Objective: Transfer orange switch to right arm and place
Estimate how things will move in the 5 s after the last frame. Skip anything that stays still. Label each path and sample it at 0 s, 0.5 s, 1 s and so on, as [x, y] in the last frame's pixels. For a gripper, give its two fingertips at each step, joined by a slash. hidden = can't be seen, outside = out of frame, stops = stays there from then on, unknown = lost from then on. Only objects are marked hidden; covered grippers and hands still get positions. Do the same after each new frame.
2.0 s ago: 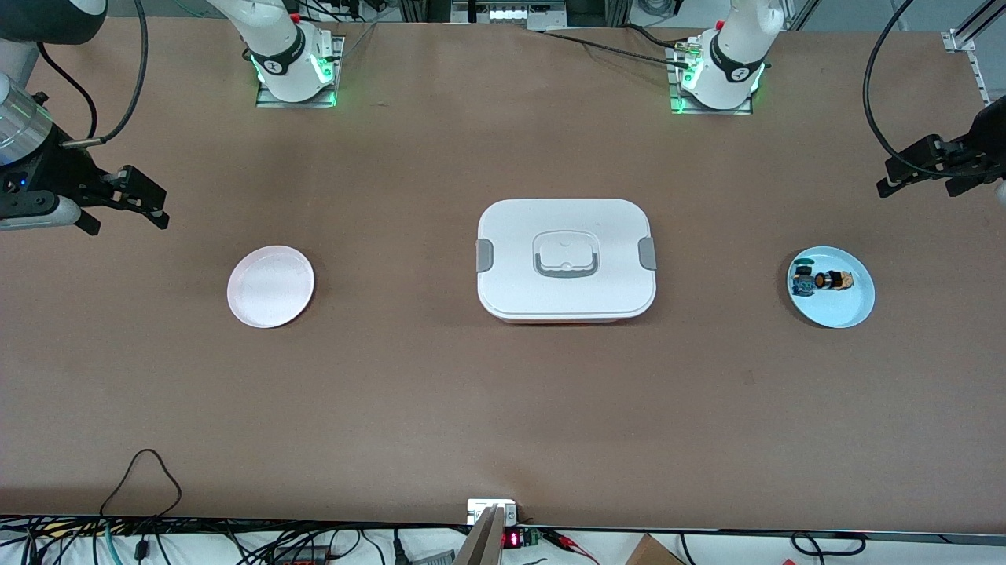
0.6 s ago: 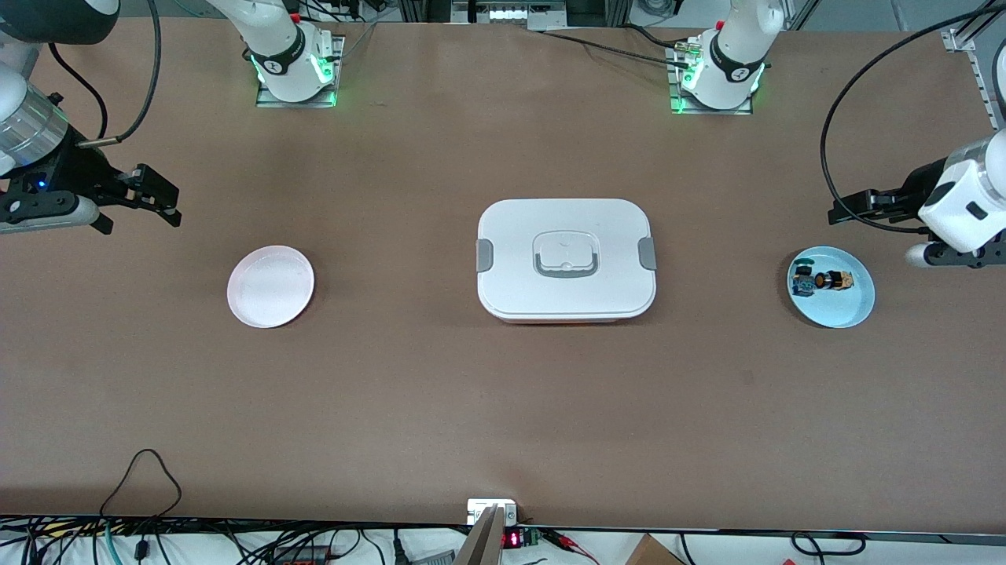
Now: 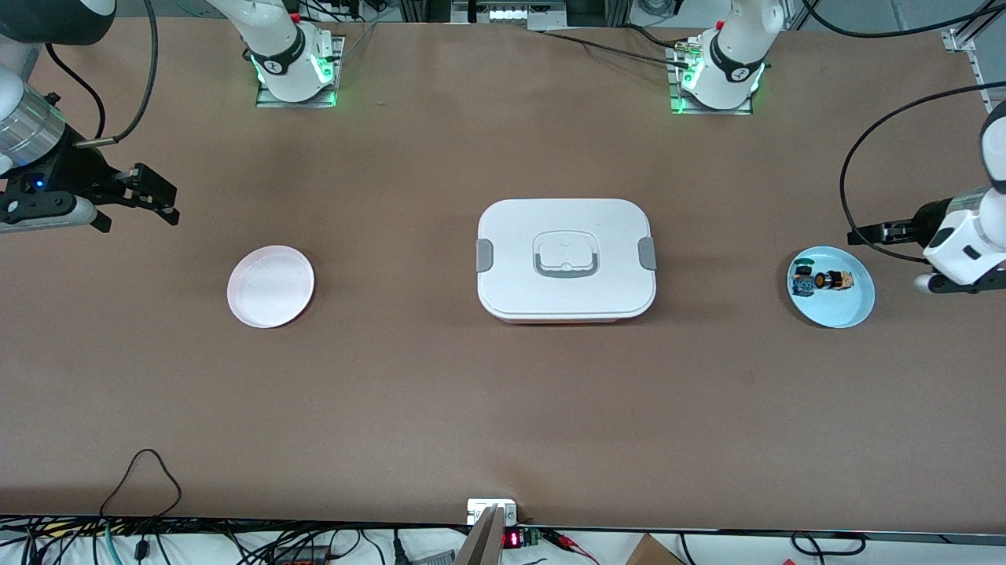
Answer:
robot's left gripper: [850, 239]/[899, 236] [835, 253]/[879, 249] [830, 268]/[871, 268] [822, 279]/[863, 284] [827, 282]/[868, 288] [826, 284]/[866, 290] stops

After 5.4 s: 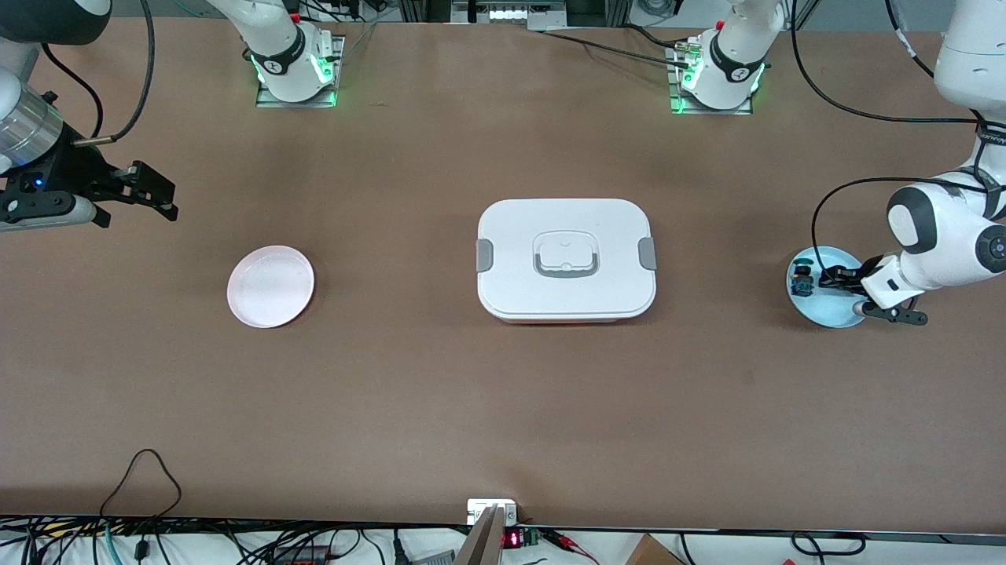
orange switch: [835, 281] [843, 285] [869, 293] [839, 303] [774, 297] [710, 249] [648, 211] [612, 214] stops
robot's left gripper: [823, 284]/[852, 289] [827, 290]/[857, 296] [856, 298]/[891, 307] [822, 307]/[856, 323] [749, 290]/[774, 323] [703, 223]/[707, 269] [638, 183]/[633, 230] [607, 187]/[601, 232] stops
robot's right gripper: [110, 222]/[172, 216] [104, 224]/[166, 219] [113, 233]/[173, 228] [141, 222]/[197, 215] [236, 236]/[273, 228] [339, 225]/[356, 218] [468, 208]/[469, 209] [559, 187]/[567, 187] [584, 208]/[596, 210] [588, 215]/[608, 207] [600, 213]/[619, 205]

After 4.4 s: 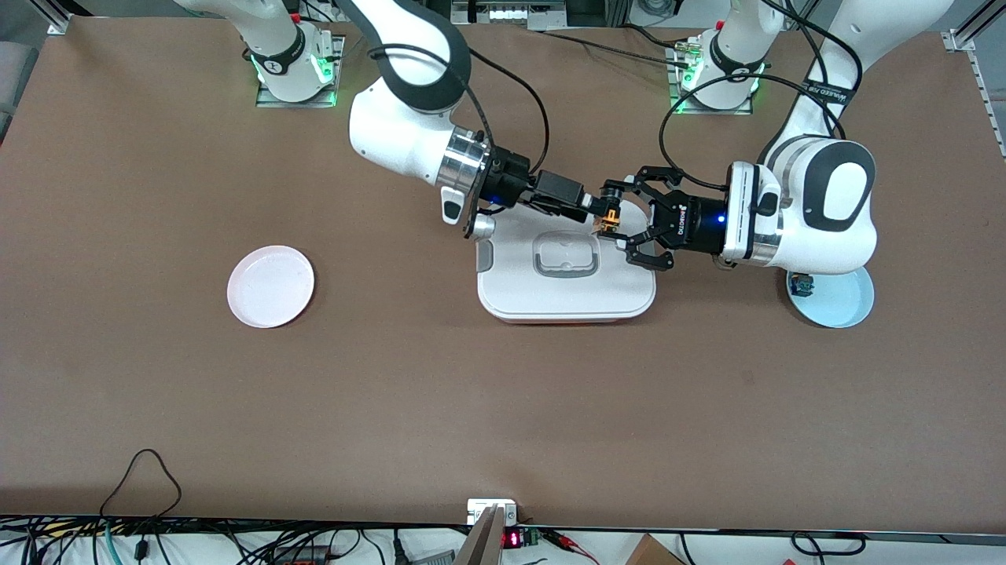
orange switch: [607, 215] [605, 214] [604, 213] [603, 215] [598, 224] [577, 239] [475, 245] [356, 246] [276, 234] [259, 237] [275, 262]
robot's left gripper: [604, 187]/[598, 232] [602, 186]/[596, 231] [602, 186]/[596, 231] [602, 187]/[596, 232] [606, 184]/[599, 240] [611, 189]/[606, 249] [654, 189]/[649, 248] [726, 194]/[721, 248] [780, 191]/[773, 242] [833, 204]/[836, 255] [867, 221]/[893, 264]
robot's right gripper: [586, 216]/[605, 209] [599, 212]/[619, 204] [601, 218]/[617, 211] [606, 218]/[617, 213] [600, 225]/[610, 220] [579, 242]/[588, 236] [489, 253]/[503, 245] [340, 251]/[360, 242] [251, 234]/[275, 227] [247, 242]/[269, 239] [264, 266]/[283, 265]

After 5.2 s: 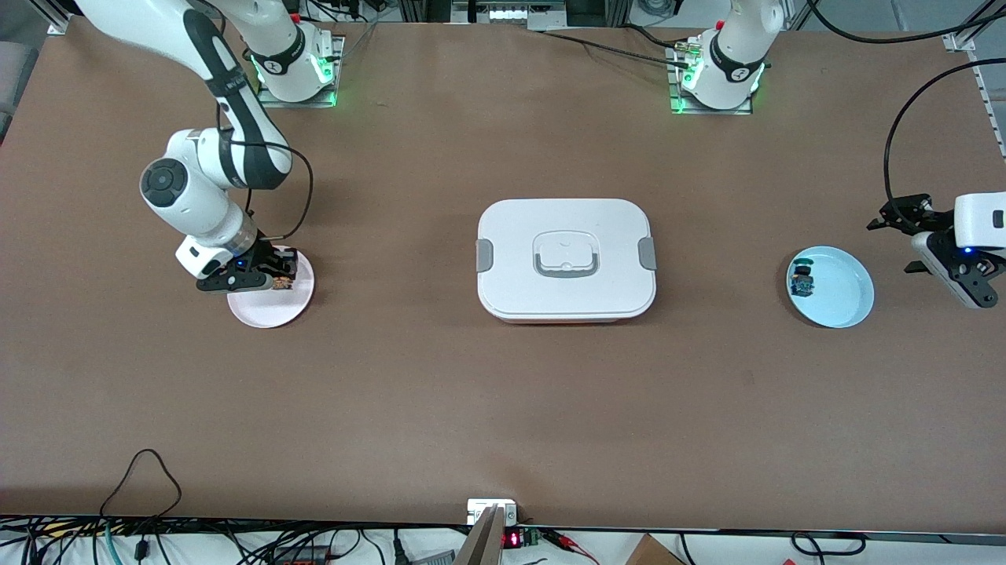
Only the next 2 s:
robot's left gripper: [871, 227]/[905, 266] [868, 240]/[918, 261] [866, 245]/[919, 253] [860, 247]/[914, 249] [843, 244]/[900, 243]
robot's right gripper: [271, 277]/[290, 276] [276, 285]/[294, 284] [254, 286]/[294, 283] [203, 239]/[252, 233] [126, 199]/[182, 190]

